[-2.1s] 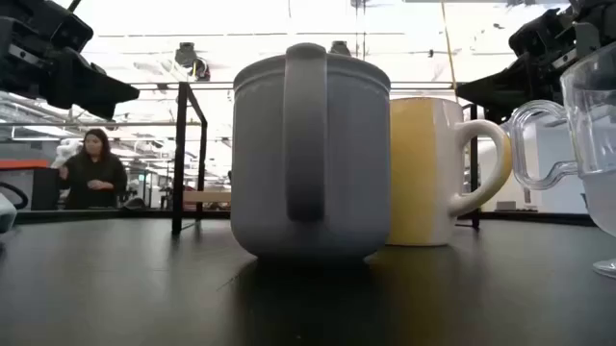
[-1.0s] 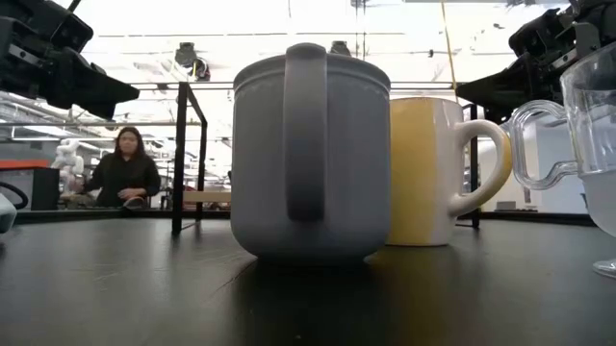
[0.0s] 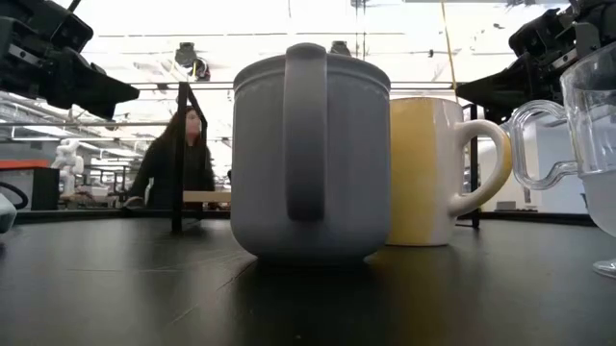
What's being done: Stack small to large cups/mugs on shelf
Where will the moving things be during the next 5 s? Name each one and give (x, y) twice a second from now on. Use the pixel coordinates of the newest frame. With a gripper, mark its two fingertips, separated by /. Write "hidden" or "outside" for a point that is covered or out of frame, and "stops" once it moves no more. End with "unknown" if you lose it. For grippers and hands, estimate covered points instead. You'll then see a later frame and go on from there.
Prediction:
left gripper: (139, 93)/(112, 117) (139, 93)/(112, 117) (139, 93)/(112, 117) (139, 93)/(112, 117) (139, 93)/(112, 117) (141, 82)/(110, 116) stops
right gripper: (456, 91)/(489, 120) (456, 91)/(489, 120) (456, 91)/(489, 120) (456, 91)/(489, 120) (456, 91)/(489, 120) (455, 87)/(488, 120) (455, 84)/(488, 120) (454, 81)/(487, 119) (452, 76)/(485, 113) (442, 53)/(475, 85) (433, 33)/(464, 68)

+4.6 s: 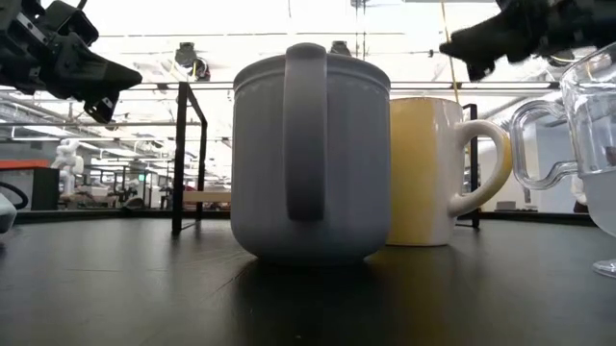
right gripper: (440, 48)/(473, 79) (432, 29)/(461, 65) (424, 23)/(451, 60) (407, 63)/(420, 64) (390, 90)/(382, 53) (394, 99)/(383, 62) (398, 108)/(384, 71) (404, 116)/(386, 78) (410, 117)/(384, 76) (413, 129)/(393, 105) (413, 137)/(401, 126)

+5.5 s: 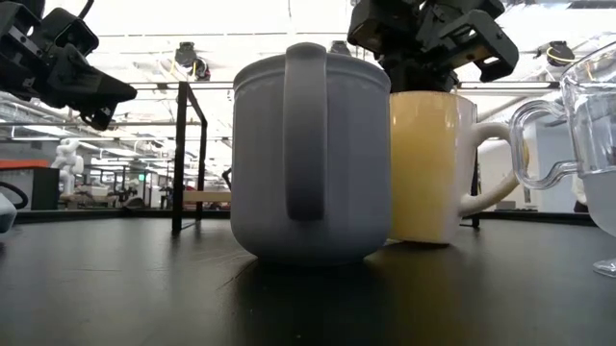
yellow and white striped mug: (429, 166) (384, 94) (361, 69) (338, 52) (317, 70) (295, 88) hidden hidden hidden (263, 140) (262, 146)
left gripper: (136, 93)/(104, 129) (136, 93)/(104, 129) (136, 93)/(104, 129) (136, 93)/(104, 129) (136, 95)/(104, 129) (136, 96)/(104, 129) (134, 104)/(102, 132) stops
right gripper: (409, 137)/(401, 129) (376, 64)/(370, 56) (355, 40)/(349, 33) (334, 25)/(328, 19) (314, 47)/(308, 41) (294, 69)/(289, 63) (282, 95)/(278, 89) (275, 107)/(271, 101) (270, 114)/(267, 110) (266, 121)/(263, 116) (265, 129)/(261, 125)

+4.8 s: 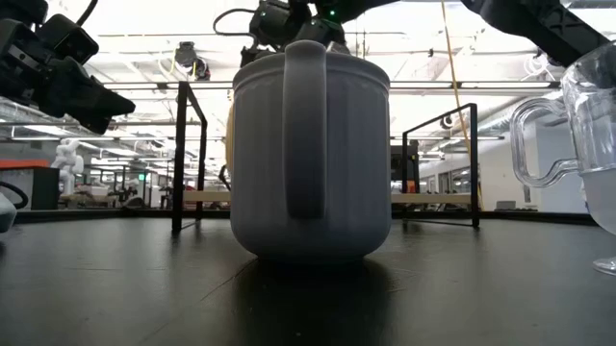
right gripper: (265, 126)/(261, 121) (265, 135)/(261, 130) (265, 135)/(261, 130) (266, 134)/(258, 129) (270, 133)/(249, 124) (273, 125)/(245, 115) (280, 101)/(251, 93) (307, 57)/(283, 55) (358, 23)/(382, 32) (425, 32)/(456, 43) (460, 72)/(489, 80)

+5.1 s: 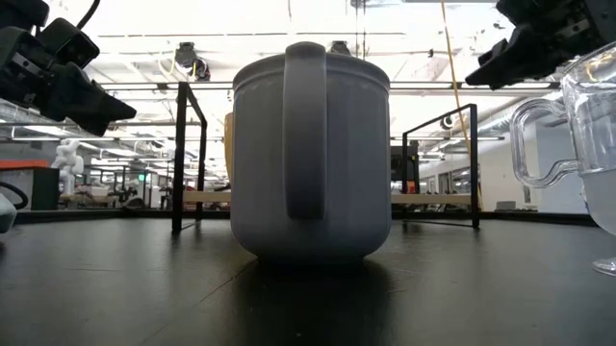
left gripper: (136, 112)/(101, 135) (132, 87)/(106, 123) (127, 62)/(111, 111) (123, 37)/(115, 100) (148, 18)/(143, 67) (173, 0)/(170, 35) (226, 0)/(218, 24) (251, 0)/(243, 26) (269, 0)/(264, 32) (250, 7)/(264, 50) (232, 14)/(265, 69)
right gripper: (466, 81)/(494, 88) (471, 79)/(497, 92) (476, 78)/(500, 96) (481, 77)/(503, 100) (481, 77)/(503, 100) (481, 77)/(503, 100) (481, 78)/(503, 101) (483, 80)/(504, 102) (484, 84)/(505, 104) stops

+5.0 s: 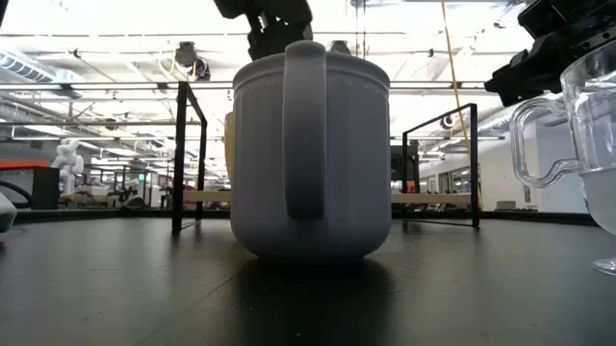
grey ribbed mug: (311, 157) (311, 157) (311, 157) (311, 157) (306, 157) (312, 119) (322, 71) (310, 23) (268, 8) (251, 8) (258, 1)
left gripper: (232, 14)/(265, 69) (231, 30)/(270, 81) (239, 62)/(281, 91) (244, 91)/(284, 108) (258, 108)/(278, 117) (269, 80)/(282, 86) (278, 41)/(290, 46) (266, 6)/(277, 8) (206, 0)/(214, 14) (213, 0)/(219, 12) (224, 0)/(227, 8)

